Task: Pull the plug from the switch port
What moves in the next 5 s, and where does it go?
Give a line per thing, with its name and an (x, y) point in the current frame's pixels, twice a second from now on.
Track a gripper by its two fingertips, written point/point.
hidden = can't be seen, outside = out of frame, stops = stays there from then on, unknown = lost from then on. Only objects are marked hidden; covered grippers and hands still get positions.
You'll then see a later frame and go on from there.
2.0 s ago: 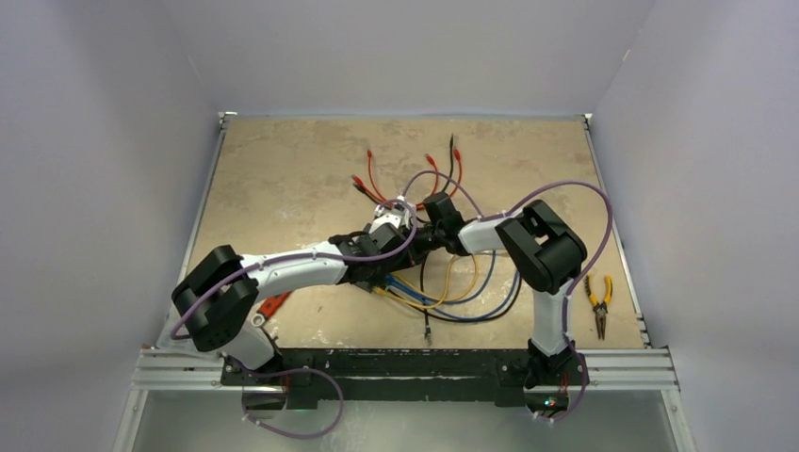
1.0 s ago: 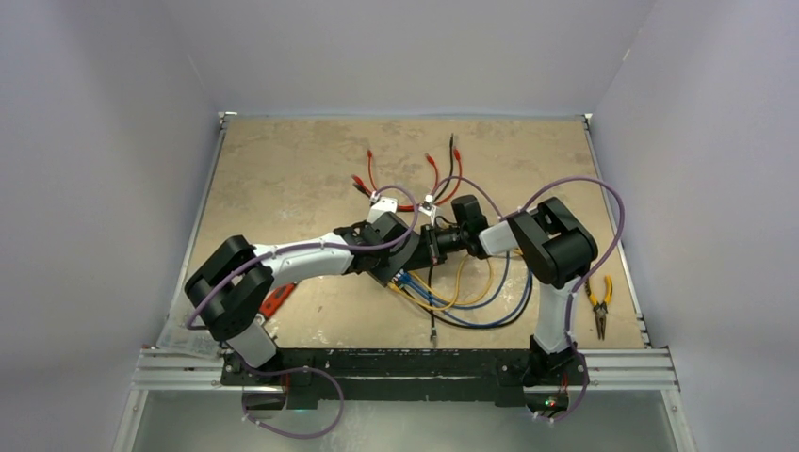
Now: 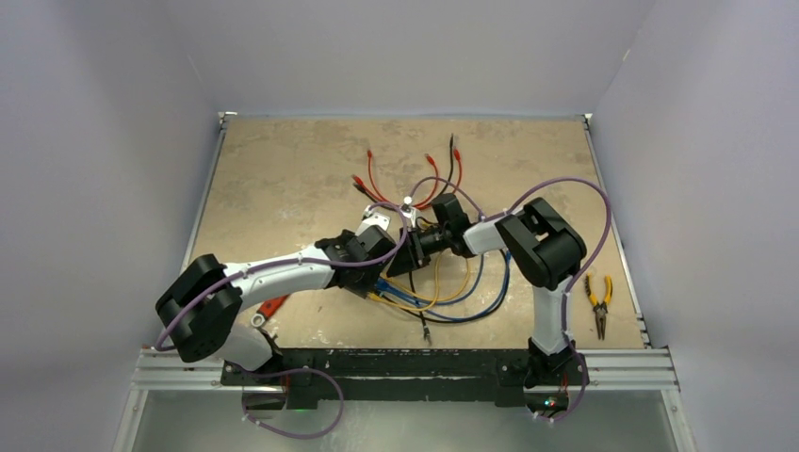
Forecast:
black network switch: (372, 263) (371, 263) (368, 263) (362, 263) (357, 262) (355, 262) stops
black ethernet cable: (448, 282) (445, 282) (442, 282) (437, 283) stops
robot's left gripper: (346, 264)/(368, 273) (349, 264)/(372, 273) (351, 265)/(373, 273) (351, 268)/(370, 276) (345, 265)/(369, 274) (331, 254)/(358, 255) (340, 253)/(354, 254) stops
robot's right gripper: (387, 274)/(392, 273) (390, 276)/(393, 277) (383, 278)/(385, 279) (377, 276)/(379, 278) (376, 274)/(378, 275) (376, 274)/(378, 275) (375, 273)/(376, 274) (374, 273)/(376, 274) (368, 271)/(369, 272) stops

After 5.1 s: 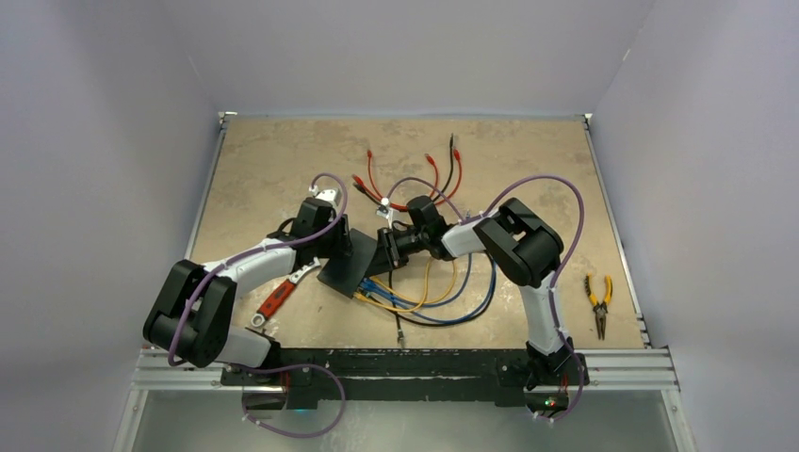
robot's left gripper: (340, 250)/(353, 250) (338, 249)/(352, 249) (338, 262)/(361, 267) (348, 276)/(366, 283) (344, 277)/(354, 281) (349, 277)/(351, 278) (350, 275)/(352, 275) (356, 272)/(357, 273) (362, 272)/(363, 272) (367, 272)/(369, 272) (368, 267)/(371, 268)

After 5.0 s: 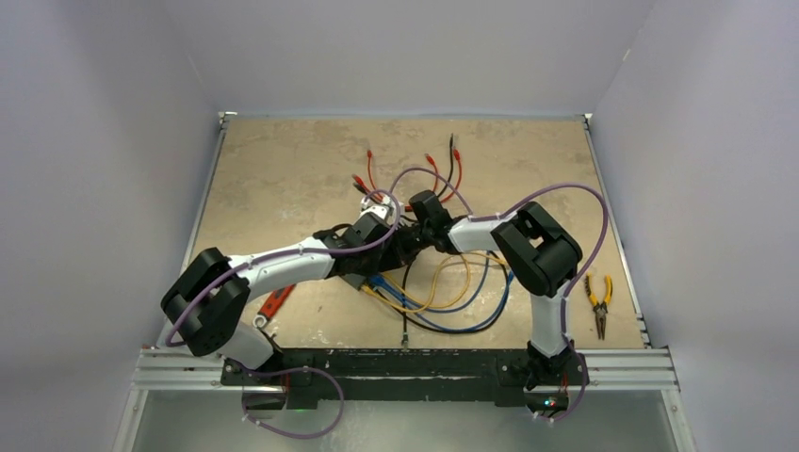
yellow ethernet cable: (429, 282) (430, 282) (431, 282) (430, 282) (428, 282) (430, 284) (431, 285) (429, 284) (429, 283) (434, 266) (434, 257)
yellow ethernet cable: (434, 283) (434, 283) (434, 283) (433, 283) (432, 283) (432, 284) (432, 285) (430, 286) (431, 285) (443, 269) (441, 262)
blue ethernet cable: (444, 283) (444, 283) (444, 283) (443, 283) (442, 283) (442, 286) (442, 287) (440, 287) (442, 286) (452, 268) (451, 262)
blue ethernet cable: (452, 301) (453, 301) (453, 301) (452, 301) (451, 301) (452, 304) (452, 305) (450, 305) (451, 304) (462, 286) (461, 278)
black ethernet cable: (444, 291) (444, 291) (444, 291) (443, 291) (443, 291) (445, 295) (445, 296) (443, 296) (444, 295) (456, 277) (455, 269)
robot's left gripper: (368, 267)/(371, 267) (355, 263)/(369, 264) (352, 256)/(367, 256) (340, 247)/(361, 249) (343, 245)/(359, 246) (354, 245)/(361, 245) (352, 248)/(358, 248) (350, 249)/(354, 248) (346, 249)/(349, 248) (343, 256)/(355, 255) (342, 266)/(370, 272)
robot's right gripper: (379, 268)/(380, 267) (388, 264)/(396, 260) (390, 273)/(397, 271) (380, 279)/(386, 279) (379, 278)/(383, 279) (382, 280)/(385, 283) (381, 281)/(385, 284) (379, 280)/(383, 283) (382, 281)/(382, 281) (392, 263)/(392, 263) (391, 257)/(391, 257)

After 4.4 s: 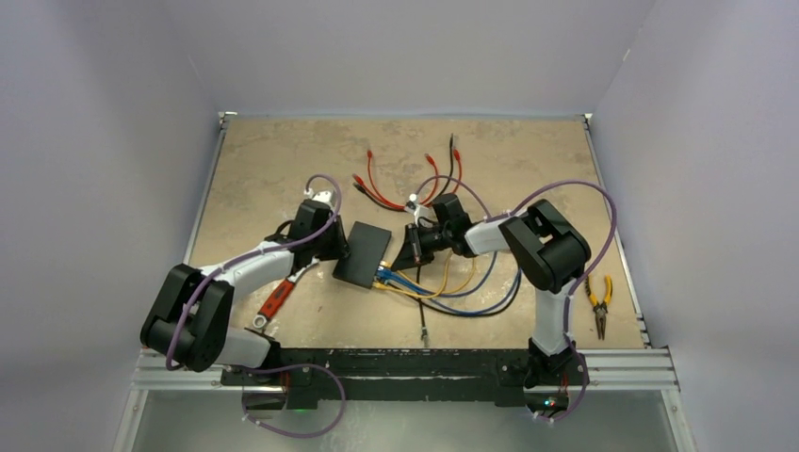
yellow ethernet cable: (434, 267) (434, 259) (433, 250) stops
blue ethernet cable: (462, 287) (461, 279) (461, 271) stops
black ethernet cable: (456, 278) (455, 270) (454, 262) stops
robot's left gripper: (345, 252)/(352, 251) (338, 266)/(365, 271) (352, 262)/(376, 267) (349, 258)/(368, 262) (352, 260)/(377, 266) (357, 261)/(374, 265) (359, 261)/(375, 265) (360, 260)/(377, 265) (361, 259)/(377, 264) (356, 253)/(381, 257) (340, 252)/(361, 250)

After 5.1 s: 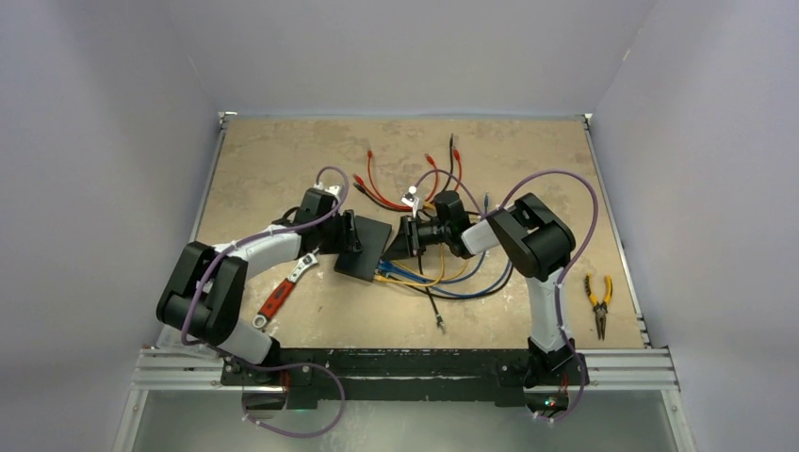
yellow ethernet cable: (433, 250) (433, 250) (433, 250) (433, 250) (433, 250) (433, 250) (433, 250) (433, 249) (434, 247) (435, 244) (434, 233)
robot's left gripper: (346, 250)/(362, 248) (348, 250)/(361, 249) (349, 250)/(362, 248) (348, 248)/(361, 248) (342, 257)/(363, 260) (360, 261)/(381, 269) (364, 263)/(375, 266) (367, 262)/(376, 264) (364, 258)/(379, 262) (387, 248)/(409, 254) (414, 233)/(423, 235)
robot's right gripper: (382, 260)/(386, 259) (381, 257)/(383, 258) (380, 256)/(381, 257) (382, 258)/(382, 258) (382, 258)/(382, 258) (382, 259)/(382, 259) (382, 260)/(382, 260) (390, 264)/(390, 264) (394, 261)/(394, 261) (388, 226)/(388, 226) (385, 210)/(385, 210)

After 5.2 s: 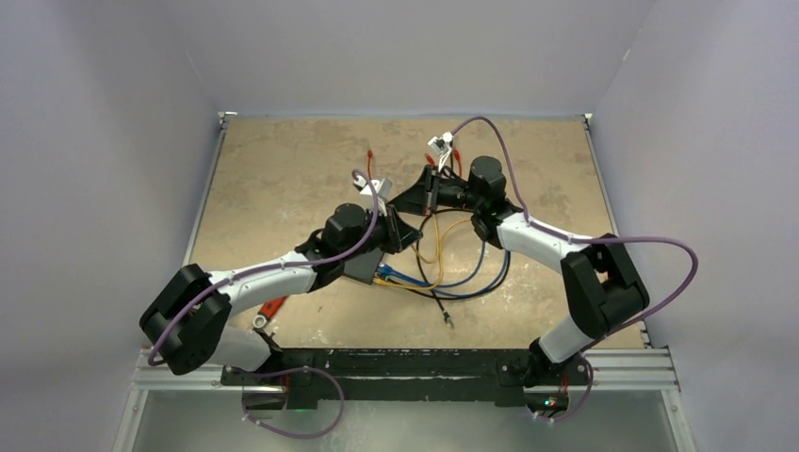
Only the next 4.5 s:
yellow ethernet cable: (432, 230) (422, 212) (427, 176) (433, 164) (426, 172) (423, 175) stops
robot's left gripper: (420, 232)/(421, 232) (410, 209)/(412, 209) (434, 170)/(436, 170) (430, 162)/(431, 161) (417, 180)/(419, 179) (395, 175)/(405, 175) (356, 164)/(382, 166) (338, 238)/(364, 239) (334, 247)/(359, 246) (334, 253)/(355, 252)
robot's right gripper: (387, 205)/(387, 205) (397, 187)/(413, 179) (411, 171)/(436, 161) (412, 175)/(437, 166) (410, 180)/(435, 171) (409, 185)/(434, 177) (408, 198)/(433, 189) (406, 241)/(427, 234) (393, 267)/(408, 259) (378, 271)/(389, 265)

